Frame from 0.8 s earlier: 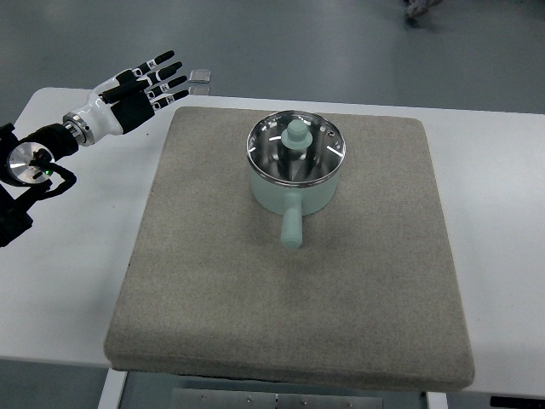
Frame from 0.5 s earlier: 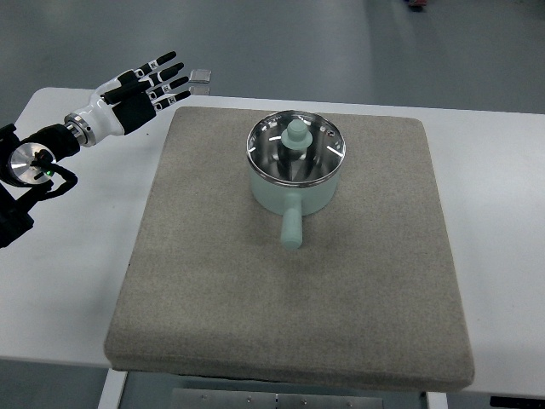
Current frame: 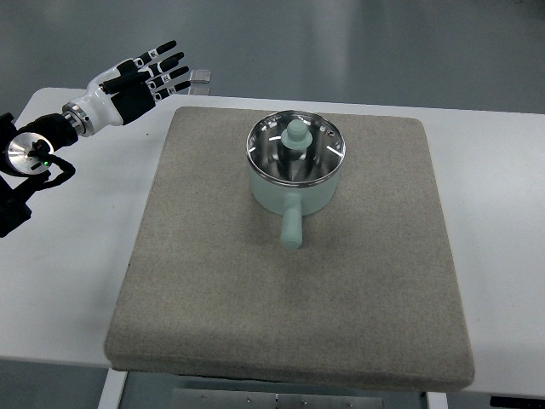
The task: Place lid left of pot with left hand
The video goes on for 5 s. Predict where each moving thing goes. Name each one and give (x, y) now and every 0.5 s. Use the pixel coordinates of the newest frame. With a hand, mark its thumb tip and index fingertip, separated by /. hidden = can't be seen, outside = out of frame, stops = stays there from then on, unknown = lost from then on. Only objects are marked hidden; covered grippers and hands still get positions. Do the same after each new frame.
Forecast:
black and white robot hand: (182, 55)/(175, 43) (199, 70)/(198, 31) (208, 85)/(222, 27) (229, 116)/(271, 55) (259, 144)/(313, 94) (282, 149)/(336, 104) (284, 146)/(334, 105) (285, 144)/(331, 109) (283, 146)/(319, 123) (284, 145)/(312, 130) (286, 140)/(309, 129)

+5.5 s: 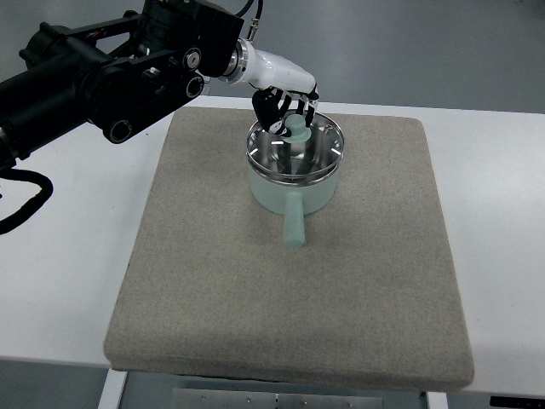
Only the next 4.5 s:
glass lid with mint green knob: (295, 142) (269, 118) (240, 95) (186, 127) (187, 151) (192, 154) (196, 158) stops
black and white robot hand: (288, 134)/(308, 125) (261, 109)/(280, 99) (232, 85)/(250, 74) (176, 120)/(192, 108) (178, 146)/(193, 133) (188, 122)/(192, 84) (198, 97)/(191, 34) (169, 58)/(155, 17) (134, 37)/(127, 24) (139, 33)/(132, 20)

